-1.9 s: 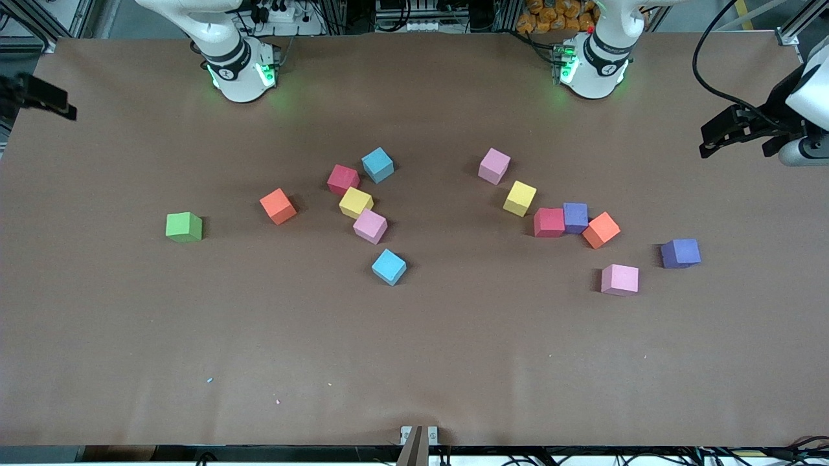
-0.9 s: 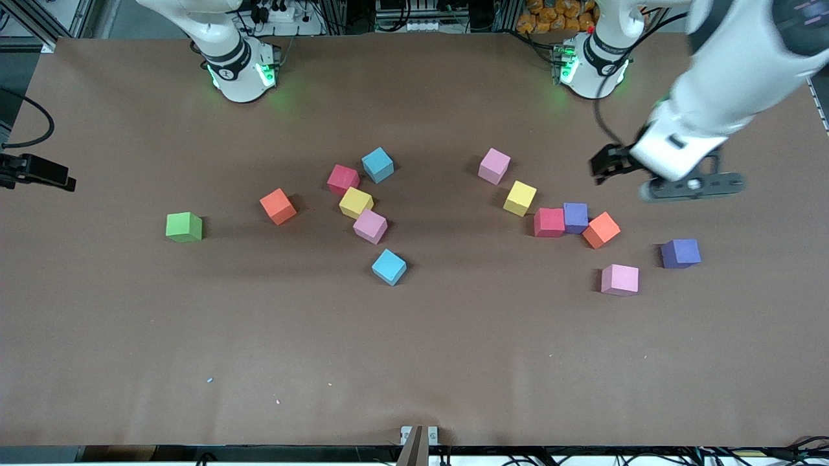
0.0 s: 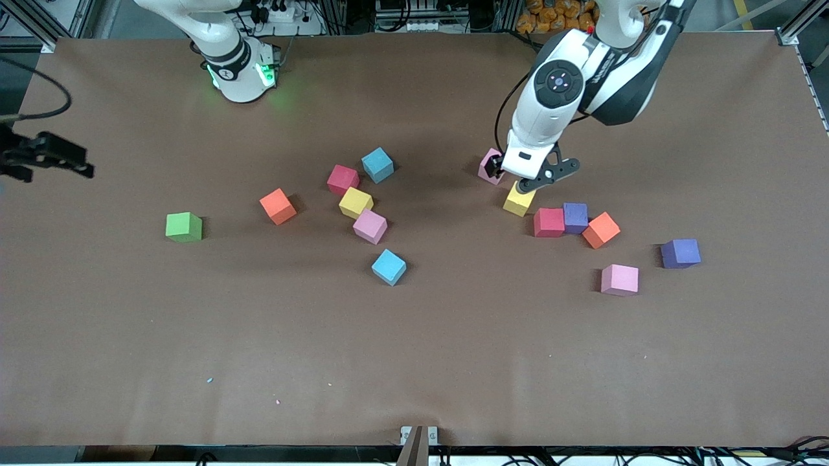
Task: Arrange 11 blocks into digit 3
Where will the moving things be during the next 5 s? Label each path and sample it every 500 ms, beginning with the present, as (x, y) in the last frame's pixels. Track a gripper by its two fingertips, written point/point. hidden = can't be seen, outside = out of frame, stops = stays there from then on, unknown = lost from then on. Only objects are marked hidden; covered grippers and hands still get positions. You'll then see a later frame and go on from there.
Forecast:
pink cube: (494, 166) (494, 166) (494, 166) (494, 166) (494, 166) (494, 167) (494, 169) (495, 170) (479, 169) (459, 169) (444, 170)
robot's left gripper: (498, 176)/(532, 161) (497, 174)/(526, 155) (493, 173)/(518, 151) (484, 174)/(507, 150) (485, 174)/(507, 151) (485, 176)/(504, 152) (484, 174)/(503, 150) (484, 174)/(499, 154) (474, 173)/(485, 158) (449, 172)/(455, 155) (437, 177)/(438, 159)
robot's right gripper: (35, 176)/(92, 172) (121, 169)/(171, 156) (206, 166)/(252, 152) (252, 167)/(293, 154) (306, 168)/(344, 157) (341, 171)/(374, 157) (359, 172)/(389, 156) (364, 173)/(392, 157) (366, 170)/(393, 155) (371, 168)/(388, 158) (374, 169)/(389, 159)

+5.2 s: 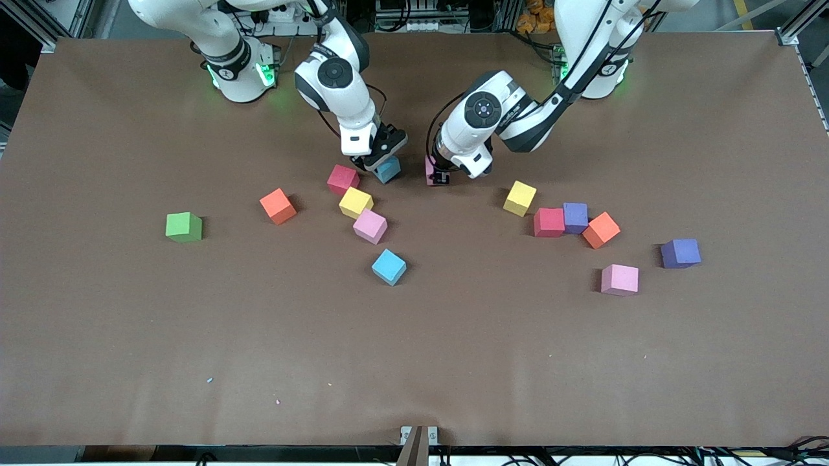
blue cube: (386, 167) (386, 167) (381, 167) (382, 164) (383, 160) (385, 156) (395, 153) (401, 152) (403, 154) stops
pink cube: (437, 171) (425, 161) stops
robot's left gripper: (433, 178)/(433, 160) (421, 169)/(422, 151) (419, 171)/(419, 153) (417, 171)/(419, 148) (416, 169)/(420, 140) (424, 168)/(428, 138) (445, 181)/(450, 150) (468, 201)/(477, 169) (480, 209)/(491, 178) (498, 216)/(509, 184) (510, 211)/(520, 180)
robot's right gripper: (375, 170)/(389, 158) (377, 172)/(386, 156) (375, 174)/(380, 157) (375, 172)/(377, 155) (379, 167)/(380, 151) (381, 164)/(383, 147) (394, 158)/(396, 141) (397, 159)/(399, 143) (400, 161)/(402, 144) stops

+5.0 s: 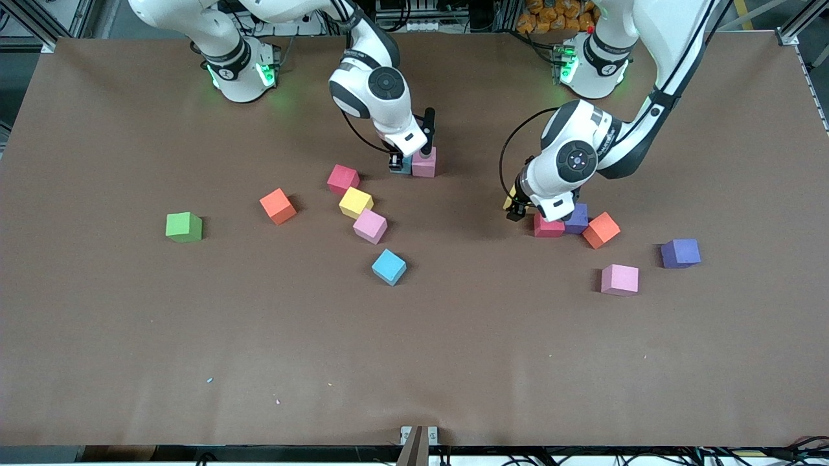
blue cube: (402, 159) (406, 159) (414, 161) stops
pink cube: (424, 162) (428, 161) (437, 160) stops
yellow cube: (519, 198) (519, 198) (519, 198) (519, 197) (513, 196) (505, 194) (493, 188) (480, 174) (481, 166) (474, 162) (467, 158)
robot's left gripper: (510, 211)/(520, 179) (515, 208)/(526, 177) (523, 209)/(534, 178) (519, 209)/(530, 179) (518, 209)/(525, 190) (511, 211)/(516, 193) (493, 196)/(497, 178) (480, 180)/(481, 163) (482, 174)/(482, 156) (475, 168)/(473, 151) (468, 165)/(467, 148)
robot's right gripper: (398, 167)/(399, 150) (403, 165)/(404, 148) (411, 168)/(411, 151) (415, 170)/(414, 153) (415, 170)/(415, 153) (417, 175)/(416, 147) (417, 174)/(416, 146) (391, 175)/(394, 146) (358, 185)/(367, 156) (344, 181)/(354, 152) (328, 178)/(341, 149)

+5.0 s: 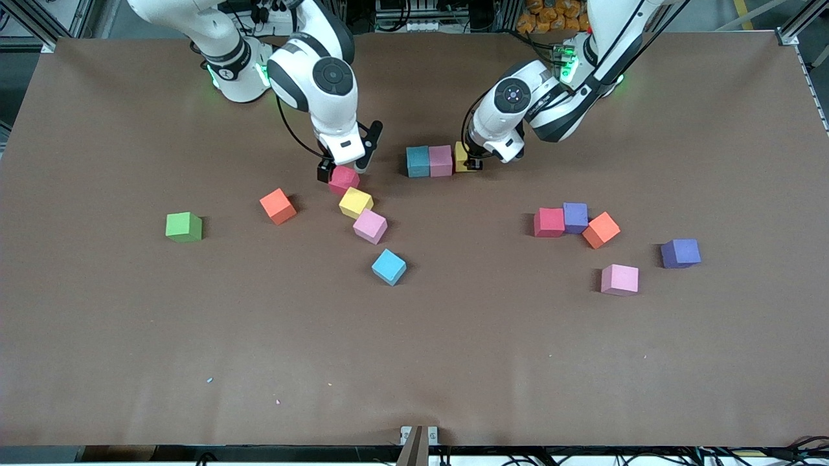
red cube: (343, 180) (343, 180) (343, 180) (343, 180) (342, 180) (342, 181) (341, 181) (338, 172) (340, 152) (358, 149) (380, 154)
robot's left gripper: (468, 165)/(467, 148) (462, 164)/(462, 147) (461, 166)/(461, 149) (464, 170)/(464, 153) (463, 174)/(463, 157) (461, 174)/(461, 157) (462, 180)/(462, 151) (451, 171)/(453, 140) (460, 178)/(463, 145) (519, 223)/(528, 188) (555, 249)/(557, 213)
robot's right gripper: (327, 178)/(340, 149) (329, 179)/(342, 151) (335, 179)/(347, 151) (338, 182)/(350, 155) (336, 189)/(349, 162) (339, 189)/(350, 165) (330, 190)/(339, 173) (324, 181)/(335, 165) (328, 160)/(344, 147) (343, 150)/(362, 140) (366, 154)/(387, 147)

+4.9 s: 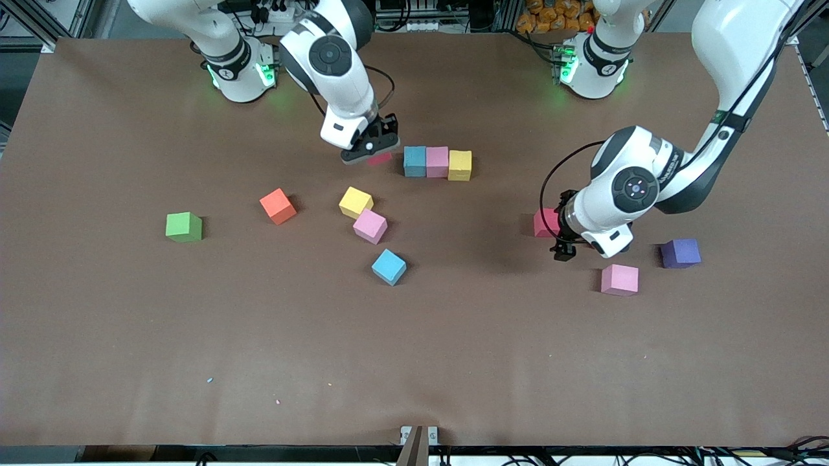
red cube: (377, 151) (389, 176) (399, 184) (409, 188) (414, 183) stops
red cube: (549, 223) (549, 223) (549, 223) (549, 223) (549, 223) (545, 231) (541, 240) (537, 249) (532, 254) stops
robot's left gripper: (555, 249)/(558, 214) (559, 241)/(560, 207) (556, 237)/(557, 204) (552, 235)/(554, 202) (550, 232)/(552, 212) (544, 240)/(549, 222) (546, 253)/(552, 234) (537, 259)/(545, 241) (534, 265)/(543, 246) (529, 262)/(538, 245) (524, 261)/(534, 243)
robot's right gripper: (363, 152)/(384, 144) (378, 176)/(400, 171) (384, 197)/(406, 194) (395, 193)/(415, 192) (405, 186)/(425, 186) (405, 184)/(425, 184) (404, 185)/(424, 185) (404, 184)/(423, 184) (399, 184)/(428, 183) (399, 184)/(432, 183) (381, 185)/(415, 176)

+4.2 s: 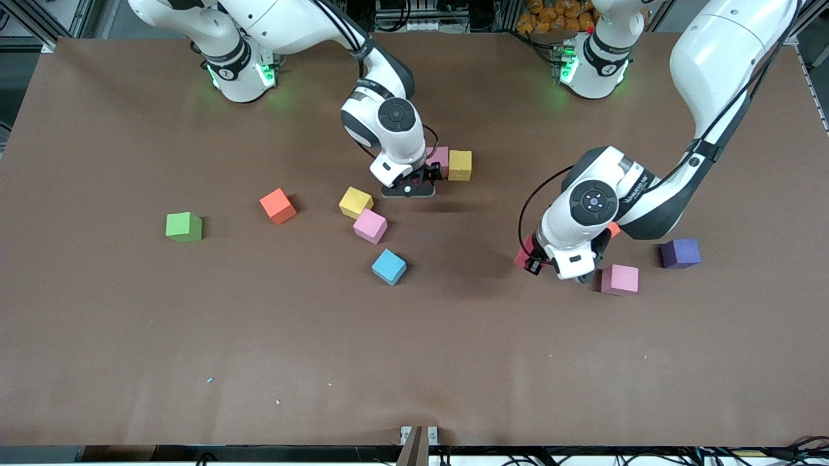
red cube: (530, 255) (528, 254) (525, 252) (521, 251) (508, 247) (496, 241) (497, 242) (498, 244) (499, 245) (501, 249) (504, 253)
yellow cube: (356, 203) (356, 203) (356, 203) (356, 203) (356, 203) (356, 203) (356, 203) (356, 203) (356, 203) (357, 196) (362, 186)
robot's left gripper: (531, 264)/(540, 246) (525, 261)/(535, 243) (524, 261)/(534, 243) (523, 260)/(532, 242) (506, 253)/(515, 235) (496, 247)/(504, 229) (497, 249)/(504, 231) (497, 250)/(505, 232) (498, 252)/(505, 234) (503, 257)/(510, 239) (504, 261)/(510, 242)
robot's right gripper: (398, 184)/(430, 184) (391, 180)/(425, 177) (377, 191)/(408, 177) (365, 206)/(389, 182) (360, 210)/(377, 184) (350, 212)/(366, 185) (346, 214)/(362, 188) (349, 213)/(362, 191) (350, 211)/(359, 196) (342, 202)/(354, 190) (348, 184)/(365, 176)

